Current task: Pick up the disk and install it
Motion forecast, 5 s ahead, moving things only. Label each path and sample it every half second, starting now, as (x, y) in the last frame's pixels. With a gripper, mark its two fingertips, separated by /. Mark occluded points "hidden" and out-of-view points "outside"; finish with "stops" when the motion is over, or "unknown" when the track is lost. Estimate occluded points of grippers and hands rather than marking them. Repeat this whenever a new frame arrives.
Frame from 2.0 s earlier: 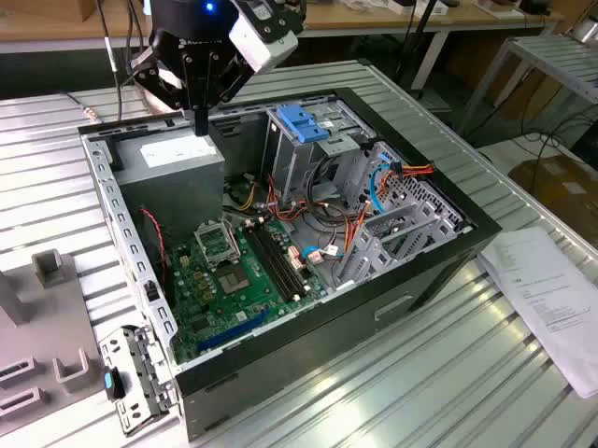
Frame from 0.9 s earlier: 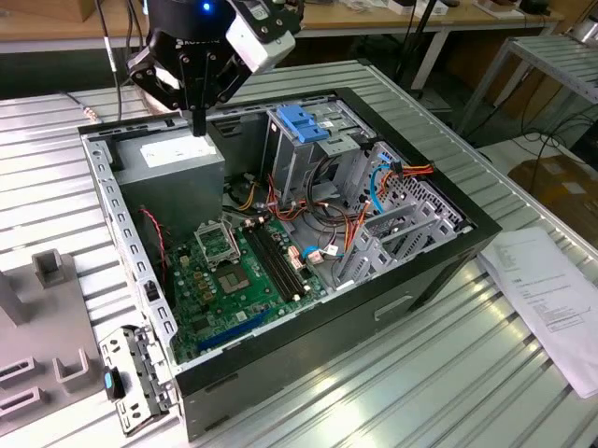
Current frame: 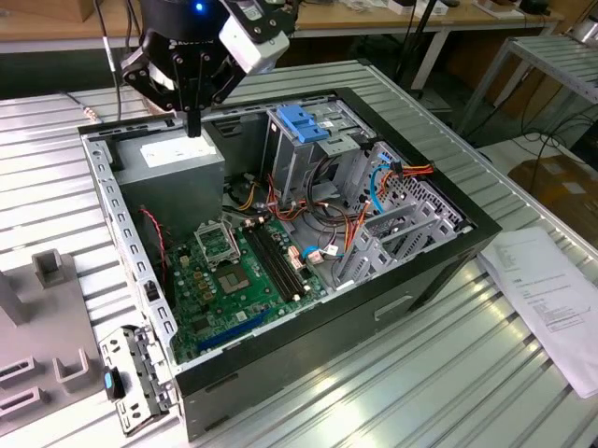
gripper: (195, 136)/(194, 136) (191, 137)/(190, 137) (188, 138)/(187, 138) (185, 138)/(184, 138) (182, 139)/(182, 139) (180, 139)/(180, 139) (177, 140)/(177, 140) (175, 140)/(174, 141) (171, 141)/(171, 141) (169, 142)/(168, 142) (166, 142)/(166, 142)

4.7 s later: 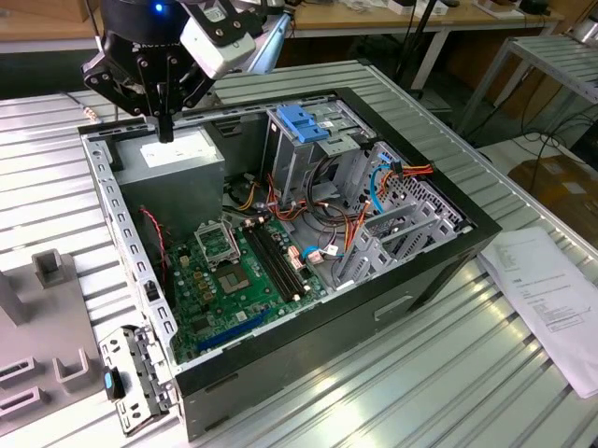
white printed paper sheets: (553, 304) (554, 305) (554, 305) (555, 305) (559, 311) (575, 332) hidden hidden hidden hidden hidden
gripper: (168, 142)/(167, 142) (165, 143)/(164, 143) (162, 143)/(161, 143) (157, 144)/(157, 144) (155, 145)/(154, 145) (152, 145)/(151, 145) (149, 146)/(149, 146) (148, 146)/(147, 146) stops

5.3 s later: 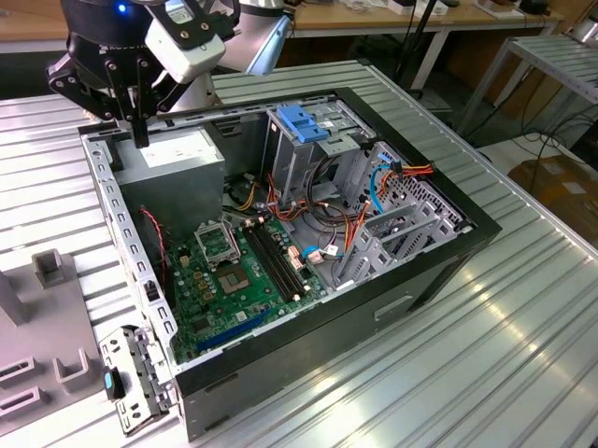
gripper: (144, 147)/(143, 147) (143, 147)/(142, 147) (142, 147)/(141, 148) (141, 148)/(140, 148) (140, 148)/(139, 148) (138, 148)/(138, 148) (137, 149)/(136, 149) (134, 149)/(134, 149) (130, 150)/(130, 150) (124, 151)/(123, 151) (118, 153)/(117, 153)

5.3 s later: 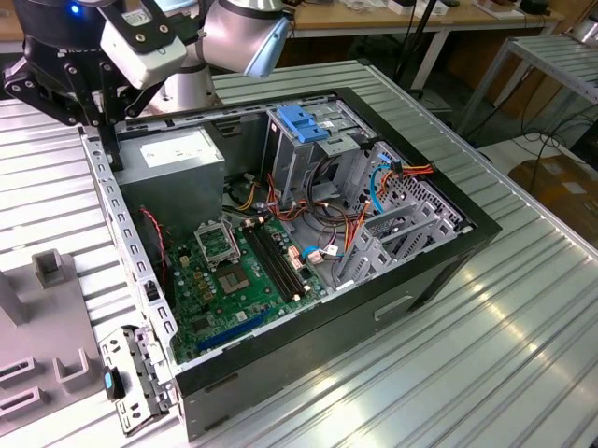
gripper: (115, 153)/(115, 153) (110, 154)/(109, 154) (103, 156)/(102, 156) (98, 157)/(97, 157) (93, 158)/(92, 158) (87, 159)/(86, 159) (81, 161)/(81, 161) (76, 162)/(75, 162) (70, 163)/(70, 163) (64, 164)/(63, 164) (58, 165)/(57, 166)

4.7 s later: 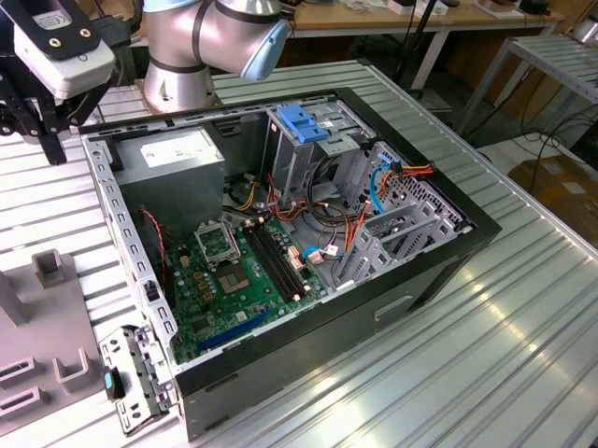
gripper: (61, 165)/(60, 165) (56, 166)/(55, 166) (49, 167)/(48, 167) (40, 168)/(40, 168) (33, 167)/(32, 167) (26, 167)/(25, 167) (14, 167)/(14, 167) (5, 167)/(4, 167) outside outside outside

